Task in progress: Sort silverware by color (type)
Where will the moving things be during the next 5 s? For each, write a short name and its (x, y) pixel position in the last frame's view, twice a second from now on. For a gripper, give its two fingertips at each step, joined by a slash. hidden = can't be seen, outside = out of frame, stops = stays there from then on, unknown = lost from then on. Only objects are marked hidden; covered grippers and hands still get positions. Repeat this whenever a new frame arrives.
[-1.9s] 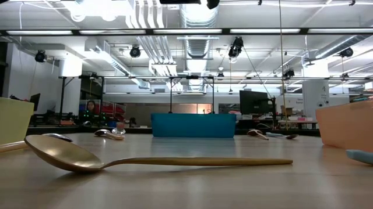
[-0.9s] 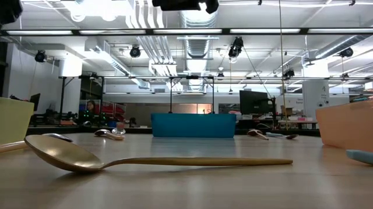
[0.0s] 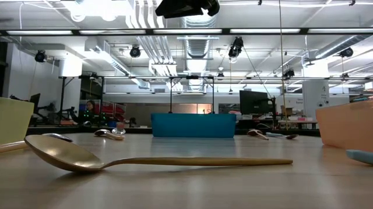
shiny metal spoon: (2, 20) (5, 53) (5, 75) (5, 90) hidden hidden hidden hidden hidden hidden hidden
robot's left gripper: outside outside outside outside outside outside outside (23, 50)/(18, 43) (53, 8)/(41, 5) (88, 21)/(78, 21) (92, 3)/(85, 1)
robot's right gripper: (158, 14)/(164, 17) (159, 16)/(165, 18) (159, 16)/(165, 18) (160, 18)/(166, 19) (160, 19)/(166, 20) (161, 19)/(166, 20) (161, 20)/(167, 21) (161, 20)/(168, 23) (158, 17)/(165, 23) stops

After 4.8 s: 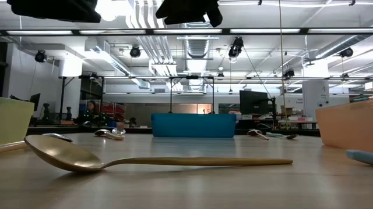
robot's left gripper: (97, 18)/(89, 16) outside outside (85, 1)/outside stops
robot's right gripper: (158, 17)/(165, 23) (155, 21)/(163, 27) (139, 13)/(146, 20) (118, 33)/(126, 38) (105, 68)/(112, 69) (107, 104)/(116, 104) (112, 112)/(120, 111) (118, 129)/(126, 128) (120, 137)/(128, 136) (119, 138)/(127, 136) (109, 126)/(118, 126)

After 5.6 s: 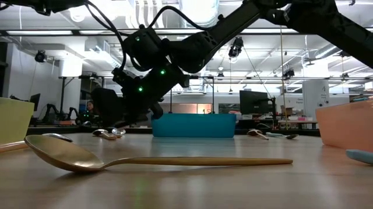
silver spoon with peach handle: (104, 135) (104, 134) (103, 134) (105, 134) (114, 132) (123, 132) (124, 137) stops
robot's left gripper: (84, 2)/(84, 1) (84, 2)/(84, 1) (84, 2)/(84, 0) (84, 1)/(84, 0) (85, 2)/(84, 0) (86, 10)/(85, 8) (88, 20)/(87, 17) (90, 22)/(89, 20) (91, 21)/(90, 19) (90, 6)/(90, 4) (90, 3)/(89, 2)
robot's right gripper: (104, 125)/(116, 125) (109, 136)/(123, 135) (113, 142)/(126, 140) (118, 142)/(122, 142) (131, 119)/(131, 119) (150, 130)/(150, 130) (162, 140)/(162, 140) (144, 133)/(144, 133) (134, 126)/(136, 124) (113, 128)/(120, 125) (117, 152)/(121, 150)

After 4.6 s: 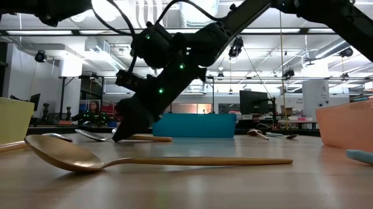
silver spoon with peach handle: (124, 137) (125, 137) (129, 132) (149, 104) (188, 71) (242, 50) (287, 36) (335, 46) (363, 78) hidden hidden
robot's left gripper: (90, 6)/(90, 4) outside outside stops
robot's right gripper: (115, 137)/(122, 133) (119, 156)/(122, 155) (119, 146)/(120, 146) (136, 110)/(138, 110) (172, 73)/(173, 73) (235, 62)/(237, 63) (275, 47)/(277, 48) (325, 61)/(327, 61) outside outside outside

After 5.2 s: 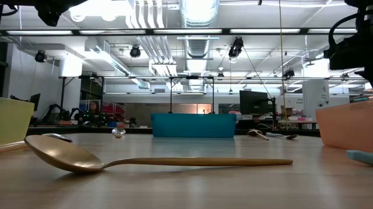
robot's left gripper: outside outside outside outside (94, 2)/outside (100, 13)/(99, 8) (102, 21)/(102, 16) (103, 26)/(103, 21) (113, 38)/(113, 34) (120, 43)/(116, 39) (98, 37)/(92, 33)
robot's right gripper: outside outside outside outside (289, 50)/(294, 54) (236, 56)/(237, 57) (203, 45)/(204, 46) (202, 50)/(204, 51) (224, 67)/(225, 68) (240, 78)/(241, 79) (238, 77)/(239, 78)

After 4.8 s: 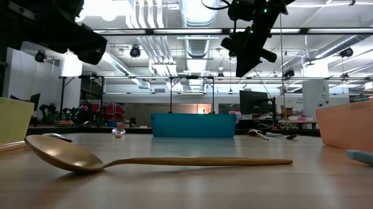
gold spoon: (258, 134) (258, 134) (258, 134) (258, 134) (258, 134) (258, 134) (255, 126) (248, 106) (230, 84) (197, 61) (165, 38)
robot's left gripper: (104, 42)/(98, 38) (96, 39)/(90, 37) (104, 33)/(101, 31) (106, 31)/(105, 30) (104, 28)/(104, 27) (104, 28)/(104, 27) (104, 28)/(104, 27) (104, 28)/(104, 27) (107, 33)/(107, 31) (113, 16)/(111, 12) (124, 9)/(122, 3)
robot's right gripper: (238, 77)/(239, 78) (235, 79)/(237, 80) (249, 99)/(250, 99) (261, 126)/(263, 125) (257, 131)/(267, 130) (255, 138)/(264, 137) (258, 139)/(260, 139) (257, 124)/(257, 124) (220, 72)/(220, 72) (181, 25)/(181, 25) (153, 21)/(152, 21)

